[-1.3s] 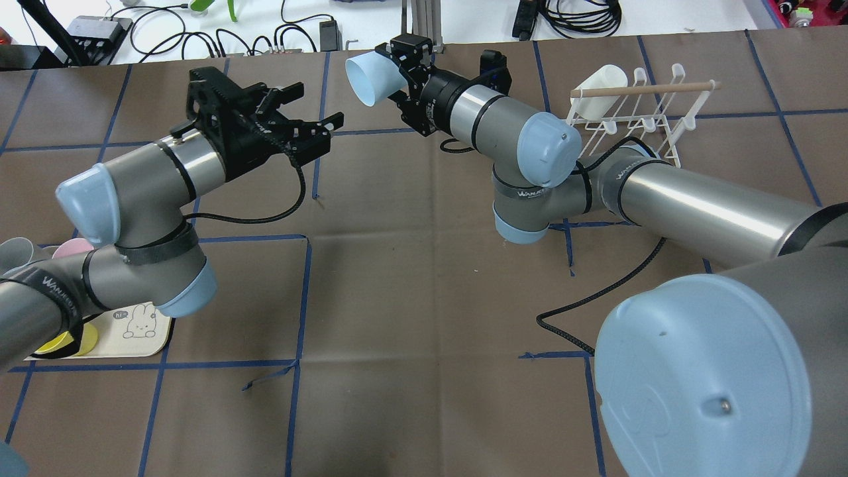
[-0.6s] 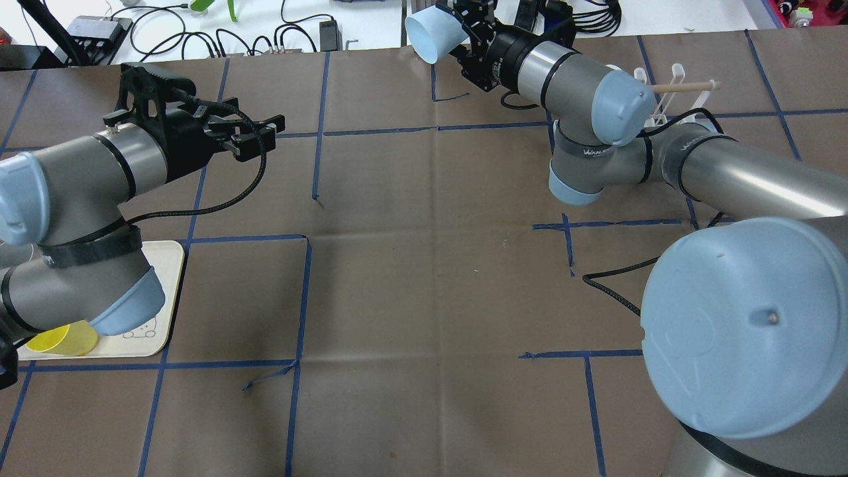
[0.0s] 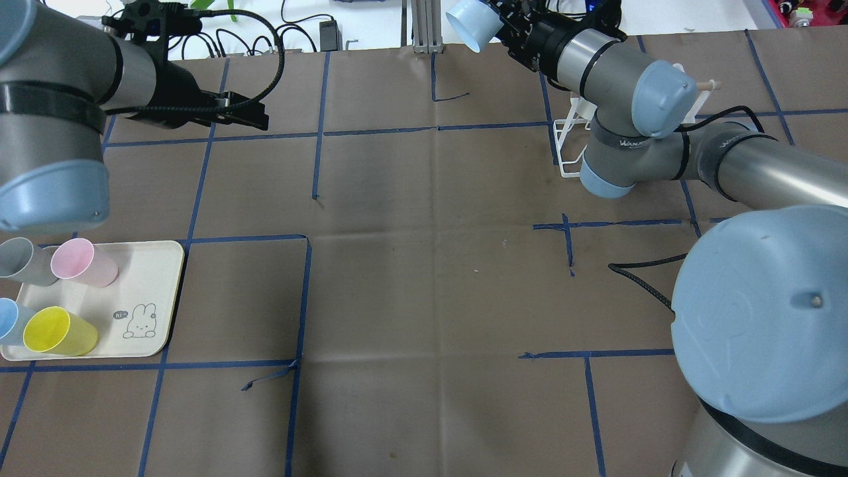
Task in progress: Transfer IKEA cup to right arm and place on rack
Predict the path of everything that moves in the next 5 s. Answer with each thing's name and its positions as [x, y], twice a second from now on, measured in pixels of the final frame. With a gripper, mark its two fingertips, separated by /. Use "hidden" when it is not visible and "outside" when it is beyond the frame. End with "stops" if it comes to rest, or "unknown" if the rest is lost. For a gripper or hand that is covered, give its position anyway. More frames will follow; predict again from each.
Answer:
light blue cup: [474, 23] [519, 28] [564, 34] [605, 31] [644, 24] [677, 19] [674, 24] [674, 30] [673, 39] [675, 45] [674, 60]
robot's left gripper: [213, 119]/[265, 122] [216, 118]/[277, 117] [194, 163]/[260, 163] [164, 171]/[231, 168] [173, 146]/[240, 141] [195, 147]/[262, 143] [197, 159]/[263, 156] stops
robot's right gripper: outside/[489, 24] [498, 5]/[520, 25] [541, 19]/[571, 25] [609, 13]/[643, 10] [658, 3]/outside [667, 6]/outside [661, 19]/[695, 10] [659, 29]/[692, 20] [659, 35]/[691, 27] [663, 41]/[696, 34] [663, 46]/[695, 39]

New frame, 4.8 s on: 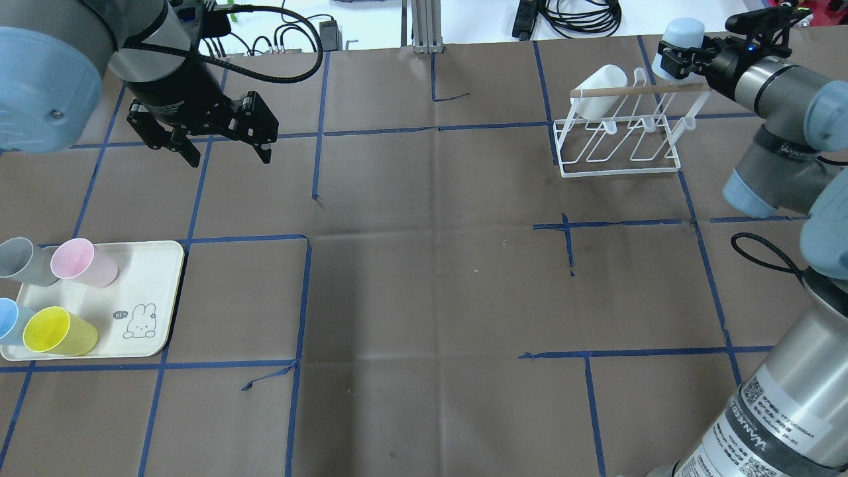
light blue cup: [677, 49] [667, 84] [665, 89] [665, 89] [665, 89] [665, 89] [665, 89] hidden hidden hidden hidden
robot's right gripper: [663, 45]/[695, 38] [662, 46]/[698, 38] [662, 45]/[706, 36] [674, 20]/[721, 12] [677, 11]/[731, 5] [630, 52]/[686, 46] [580, 110]/[638, 112] [559, 148]/[625, 151] [569, 200]/[641, 198] [571, 221]/[643, 219] [569, 219]/[640, 218]

